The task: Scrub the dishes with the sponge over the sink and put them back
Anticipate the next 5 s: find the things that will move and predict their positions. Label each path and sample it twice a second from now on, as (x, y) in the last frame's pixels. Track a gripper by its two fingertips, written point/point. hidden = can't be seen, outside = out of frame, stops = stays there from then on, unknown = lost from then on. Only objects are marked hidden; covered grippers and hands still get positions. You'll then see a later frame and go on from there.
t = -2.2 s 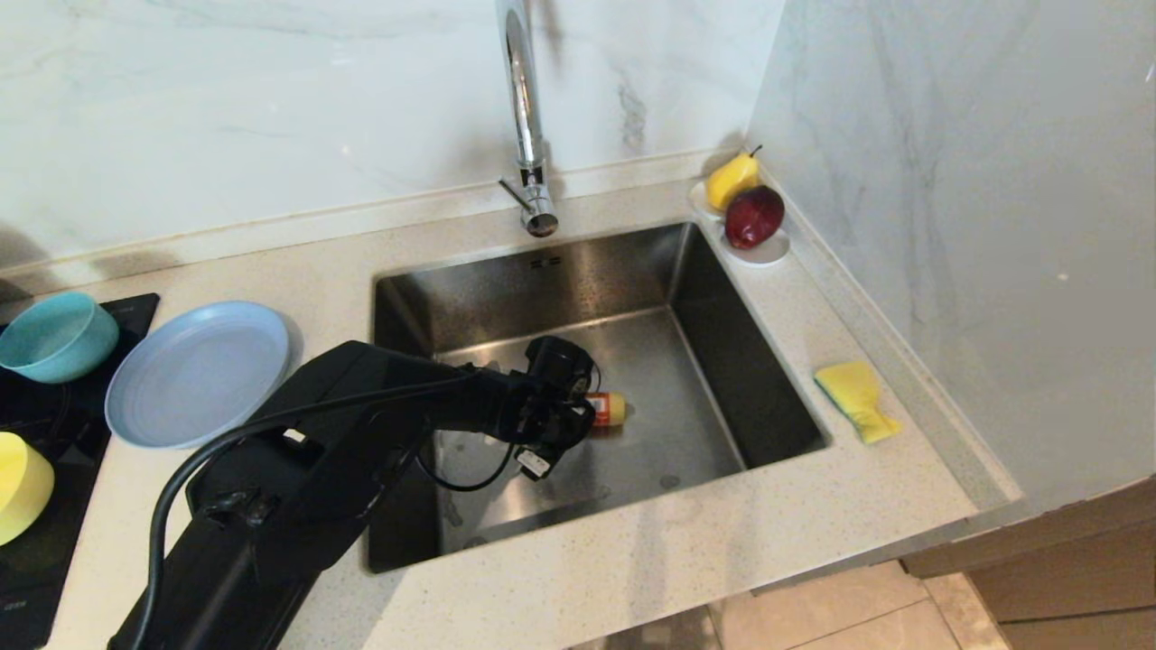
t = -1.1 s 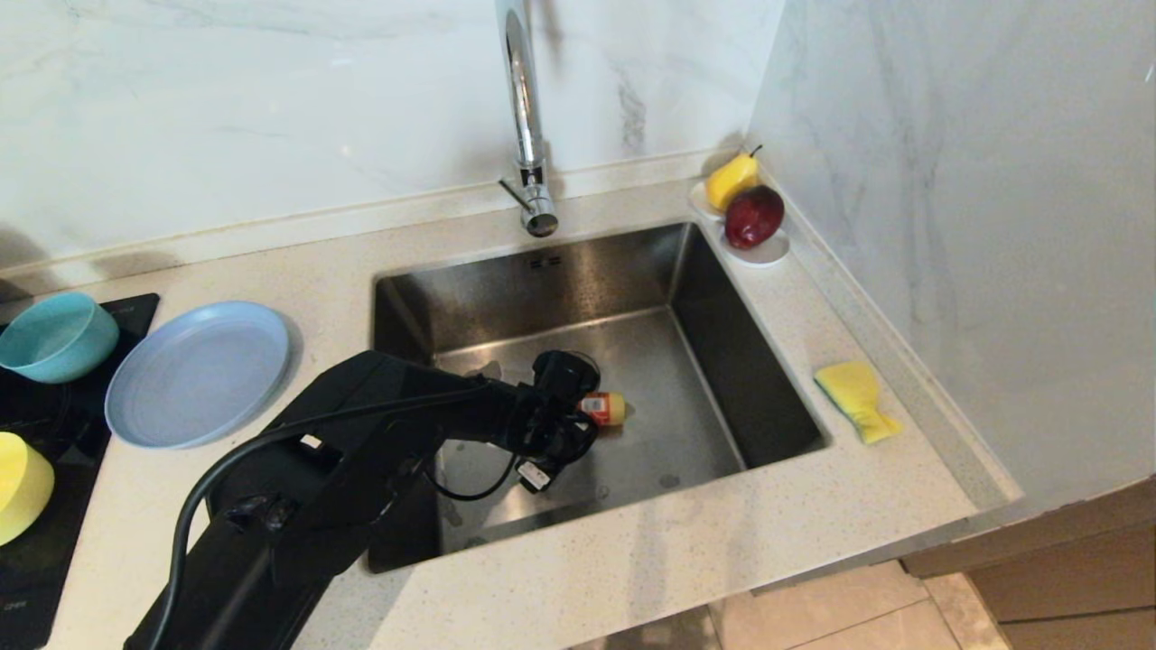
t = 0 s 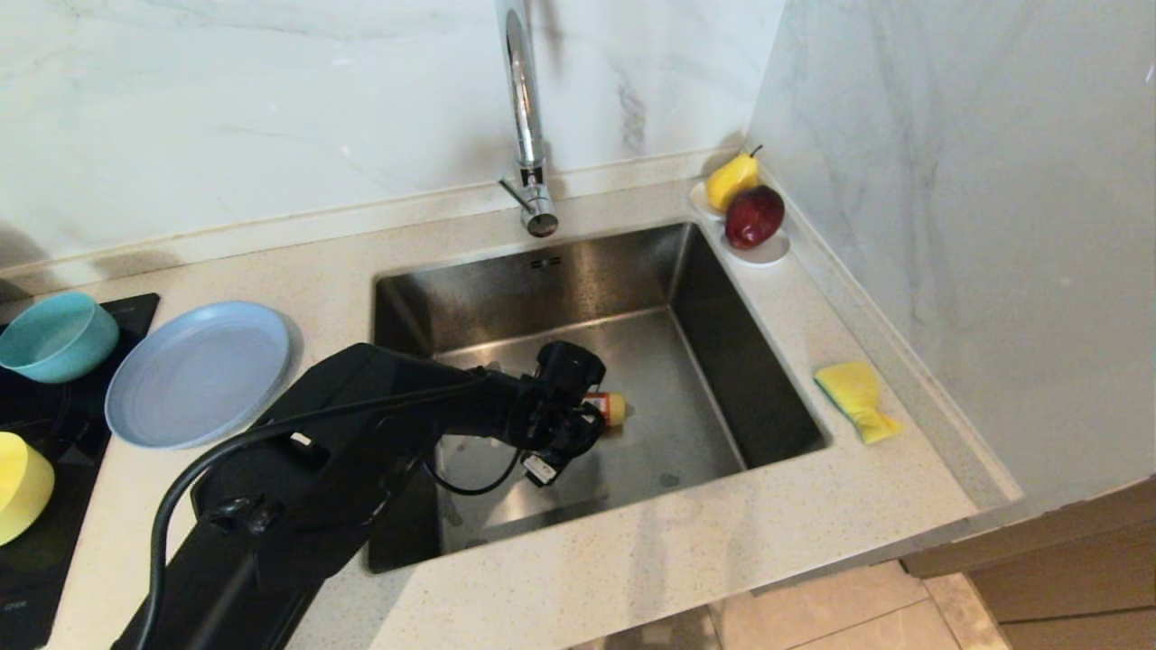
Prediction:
robot's left gripper: (549, 475)/(593, 423) (557, 454)/(599, 400) (558, 451)/(600, 396) (566, 436)/(606, 381) (572, 424)/(609, 367) (574, 423)/(611, 367) (576, 428)/(612, 374) (574, 433)/(609, 379) (568, 432)/(602, 378) (567, 427)/(600, 373) (563, 420)/(594, 366)

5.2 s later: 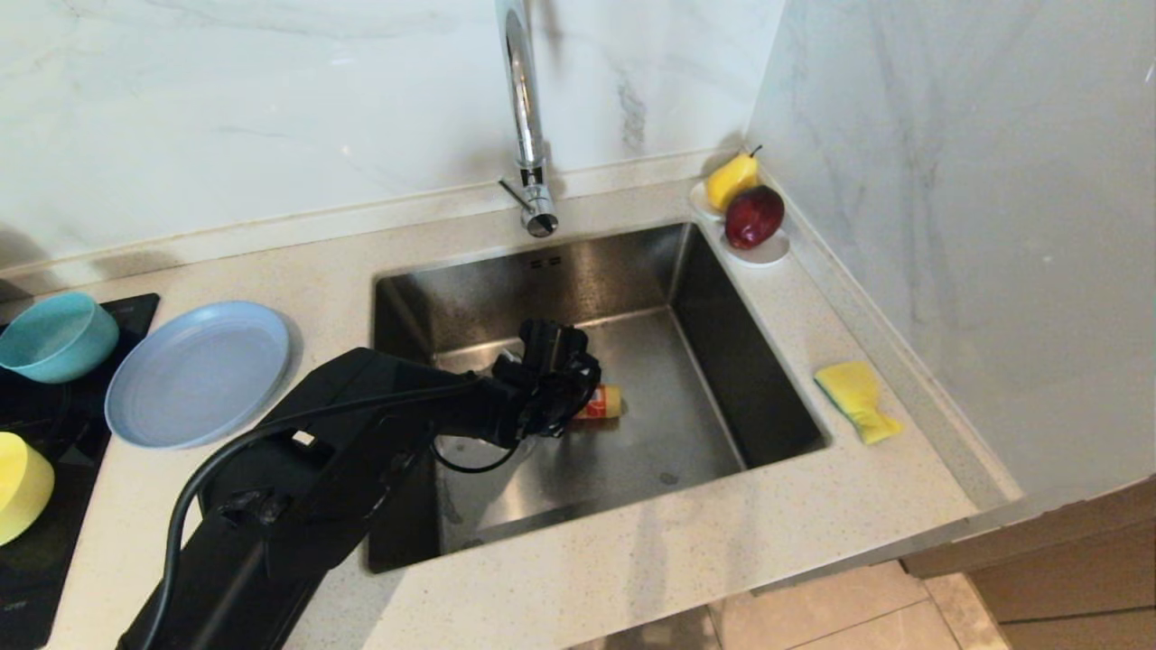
robot's left gripper: (561, 416)/(591, 361) (555, 412)/(583, 357) (549, 411)/(576, 356) (545, 416)/(573, 361) (538, 420)/(573, 366) (514, 436)/(562, 386) (456, 432)/(518, 388) (415, 404)/(488, 359) (393, 366)/(456, 327) (383, 279)/(385, 278) (220, 225)/(222, 225)

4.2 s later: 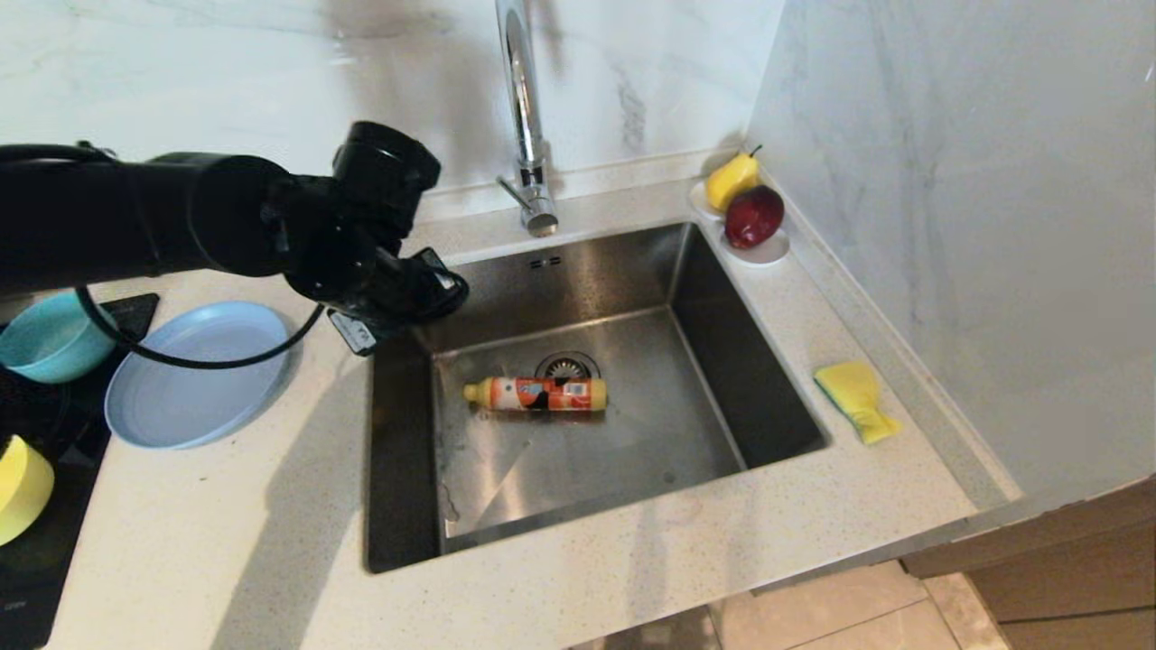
robot's left gripper: (398, 332)/(442, 304) (339, 251)/(340, 250) (95, 242)/(97, 241) outside outside outside outside outside outside outside outside

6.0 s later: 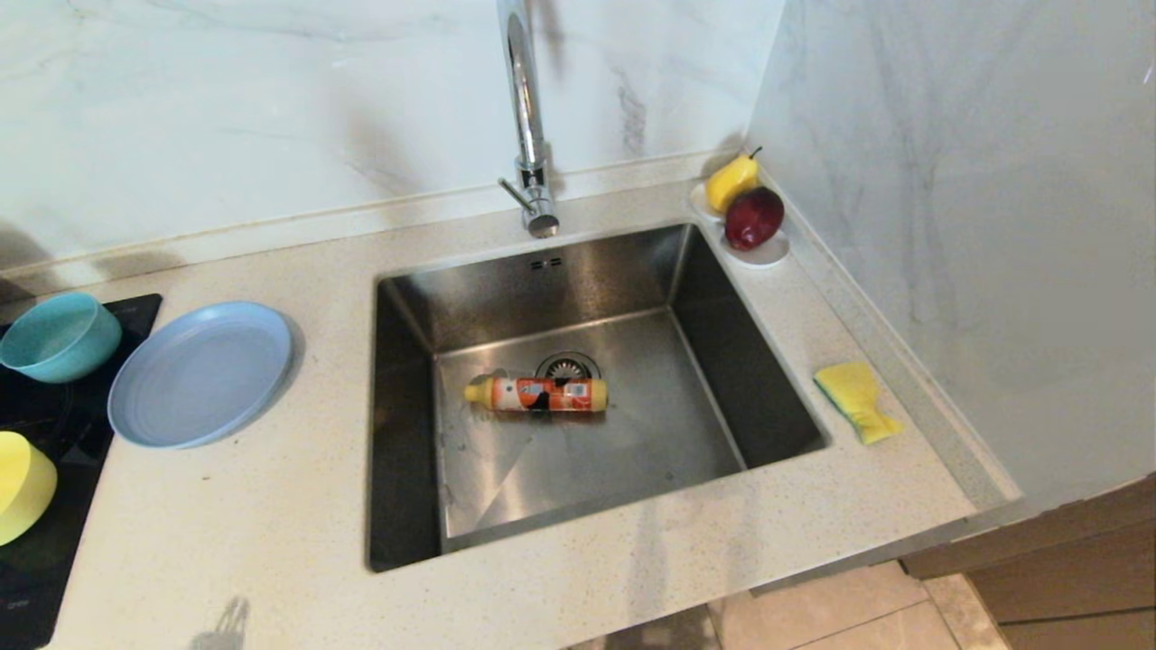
robot's left gripper: outside outside outside (22, 300)/(24, 299) outside outside/(13, 405) outside/(43, 434) outside/(61, 452) outside/(46, 471) outside/(1, 482) outside

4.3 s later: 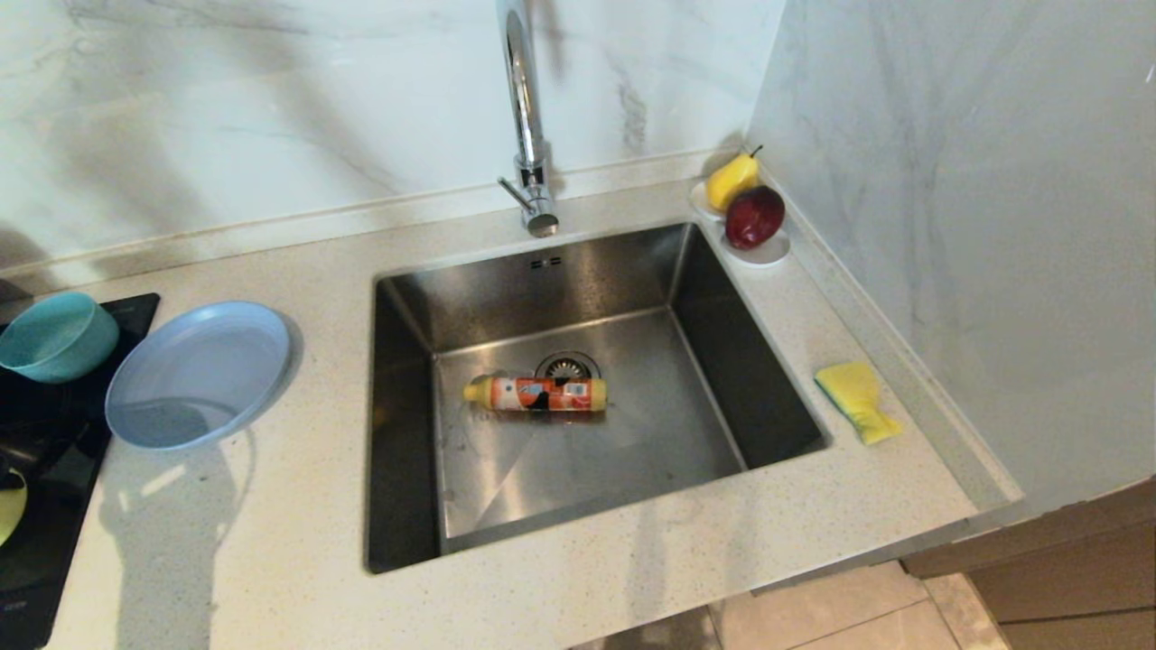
yellow bowl: (0, 500) (0, 503) (5, 460) (50, 414) (137, 379) (161, 367) (169, 368) (182, 362) stops
robot's left gripper: (9, 487)/(11, 486) outside outside (94, 367)/(95, 367) (182, 346)/(184, 346) (207, 337)/(209, 337) (213, 347)/(214, 347) (215, 346)/(225, 343) (187, 334)/(249, 315) (122, 289)/(174, 270) outside

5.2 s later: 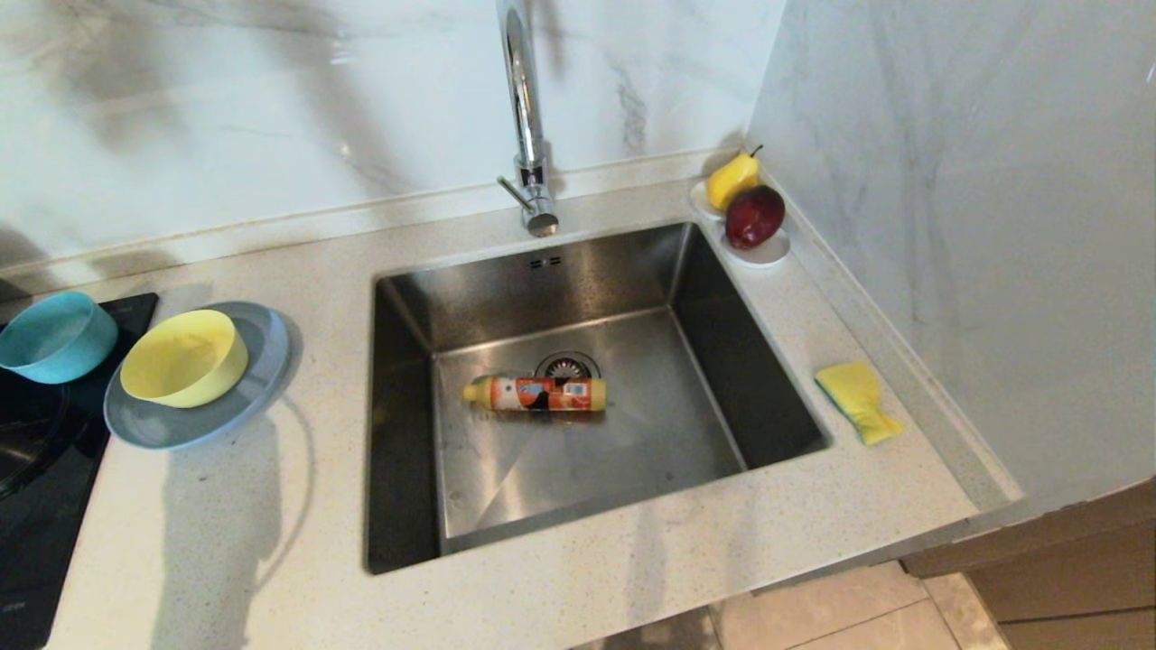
teal bowl: (58, 338) (58, 338) (58, 338) (58, 339) (59, 343) (53, 353) (43, 368) (42, 375) (74, 343) (107, 310) (145, 327)
robot's left gripper: outside outside outside outside/(16, 358) outside/(24, 369) outside/(26, 383) outside outside outside (37, 320)/(38, 319) (93, 350)/(95, 349)

